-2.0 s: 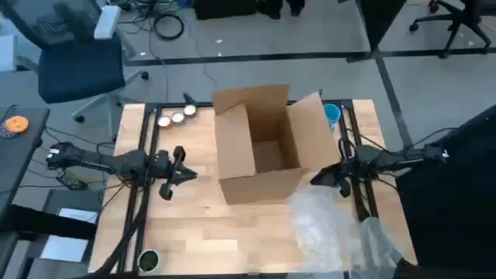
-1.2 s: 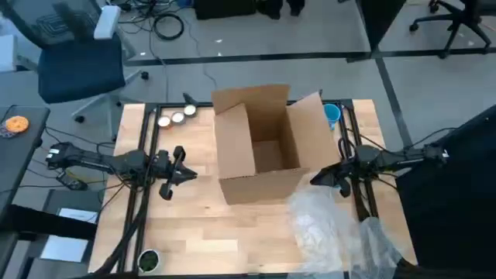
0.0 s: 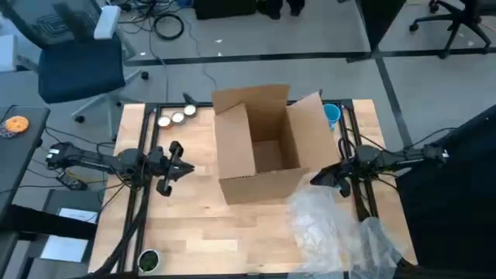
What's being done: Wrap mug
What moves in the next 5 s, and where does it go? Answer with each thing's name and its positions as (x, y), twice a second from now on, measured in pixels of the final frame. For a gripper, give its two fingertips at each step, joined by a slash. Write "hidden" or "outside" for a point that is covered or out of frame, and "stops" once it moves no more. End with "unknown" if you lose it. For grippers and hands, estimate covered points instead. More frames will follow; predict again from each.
open cardboard box: (270, 145) (270, 145) (270, 145) (270, 145) (270, 145) (270, 145) (269, 144) (264, 130) (259, 113) (257, 109) (257, 109)
left gripper: (195, 167)/(194, 169) (193, 164)/(192, 167) (193, 164)/(192, 167) (193, 164)/(192, 167) (182, 158)/(181, 161) (194, 160)/(193, 163) (213, 164)/(213, 167) (217, 151)/(217, 154) (211, 135)/(212, 137) (209, 148)/(210, 150) (211, 173)/(211, 175)
right gripper: (310, 181)/(311, 184) (310, 181)/(311, 184) (310, 181)/(311, 184) (310, 181)/(311, 184) (320, 170)/(320, 172) (323, 166)/(323, 168) (312, 170)/(313, 172) (296, 158)/(297, 160) (288, 139)/(289, 141) (288, 144)/(289, 146) (287, 166)/(288, 168)

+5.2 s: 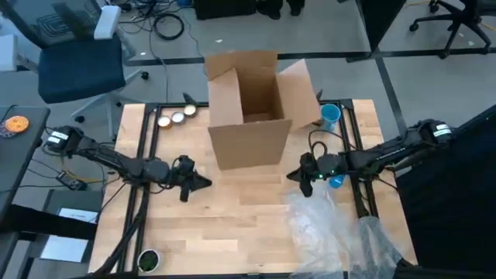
clear bubble wrap sheet: (339, 234) (339, 234) (339, 234) (339, 234) (339, 234) (339, 234) (339, 234) (339, 234) (339, 234) (326, 234) (310, 234)
left gripper: (212, 182)/(212, 184) (209, 201)/(209, 203) (222, 219)/(222, 222) (227, 208)/(227, 212) (232, 203)/(232, 207) (234, 205)/(234, 208) (234, 207)/(234, 211) (233, 210)/(233, 213) (233, 212)/(233, 216) (231, 213)/(231, 217) (229, 213)/(228, 217)
right gripper: (286, 175)/(286, 177) (283, 191)/(284, 193) (274, 207)/(274, 209) (278, 219)/(280, 226) (288, 223)/(292, 234) (305, 217)/(312, 230) (311, 214)/(317, 225) (315, 213)/(319, 221) (318, 212)/(321, 216) (308, 216)/(310, 219) (295, 222)/(296, 225)

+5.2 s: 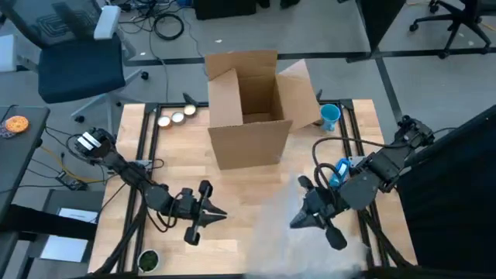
clear bubble wrap sheet: (304, 234) (284, 226) (288, 222) (289, 219) (281, 219) (277, 219) (278, 219) (274, 219) (279, 219) stops
left gripper: (228, 213)/(227, 217) (233, 212)/(233, 215) (243, 195)/(243, 198) (245, 190)/(246, 193) (227, 199)/(227, 202) (232, 194)/(232, 196) (237, 193)/(237, 196) (222, 179)/(222, 181) (227, 177)/(228, 179) (221, 178)/(222, 180) (203, 178)/(204, 180)
right gripper: (290, 225)/(291, 227) (283, 221)/(284, 223) (284, 201)/(285, 203) (284, 190)/(285, 193) (285, 201)/(286, 208) (296, 209)/(298, 221) (309, 212)/(313, 222) (308, 228)/(310, 235) (318, 232)/(319, 237) (321, 230)/(323, 233) (318, 226)/(320, 229)

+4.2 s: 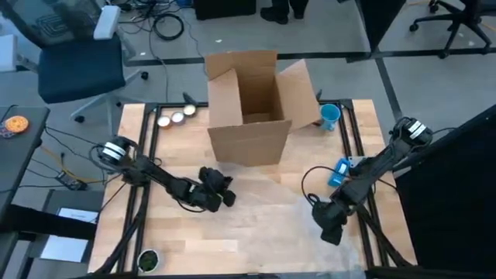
left gripper: (232, 177)/(233, 180) (214, 178)/(215, 180) (201, 177)/(203, 180) (208, 169)/(211, 175) (211, 160)/(215, 163) (211, 159)/(214, 163) (211, 159)/(214, 163) (211, 159)/(214, 163) (217, 166)/(219, 170) (229, 181)/(230, 185) (230, 182)/(232, 185)
right gripper: (323, 232)/(325, 236) (320, 228)/(322, 231) (318, 221)/(320, 224) (317, 208)/(320, 212) (311, 216)/(316, 222) (314, 206)/(320, 212) (314, 181)/(321, 189) (314, 155)/(318, 164) (311, 147)/(310, 158) (306, 150)/(300, 158) (280, 143)/(277, 145)

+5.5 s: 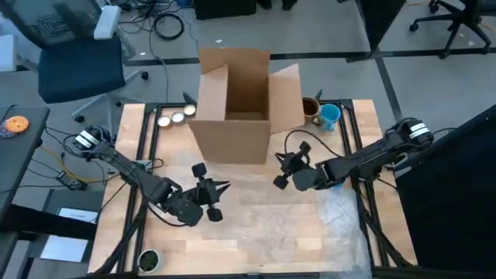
brown mug: (310, 111) (310, 111) (310, 111) (310, 111) (310, 111) (310, 111) (310, 112) (305, 139) (287, 190) (295, 193) (288, 191)
right gripper: (277, 153)/(275, 155) (316, 147)/(313, 151) (330, 122)/(325, 128) (320, 106)/(311, 117) (313, 105)/(305, 114) (311, 108)/(306, 114) (310, 112)/(307, 115) (308, 137)/(306, 140) (294, 191)/(293, 194) (301, 194)/(300, 197) (293, 193)/(293, 196)

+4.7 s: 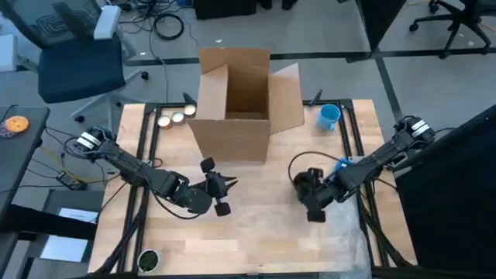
brown mug: (305, 186) (276, 195) (258, 194) (254, 194) (253, 191) (251, 197) (250, 200) (252, 196) stops
left gripper: (236, 177)/(238, 181) (225, 184)/(226, 187) (214, 195)/(215, 198) (206, 207)/(206, 210) (207, 193)/(208, 196) (204, 206)/(204, 208) (214, 179)/(216, 182) (222, 161)/(225, 163) stops
right gripper: (309, 188)/(308, 191) (282, 197)/(282, 200) (263, 196)/(263, 199) (259, 195)/(259, 198) (258, 193)/(258, 196) (256, 198)/(256, 201) (256, 201)/(256, 204) (256, 197)/(256, 200) (255, 195)/(255, 198) (254, 194)/(254, 198) (252, 193)/(255, 200)

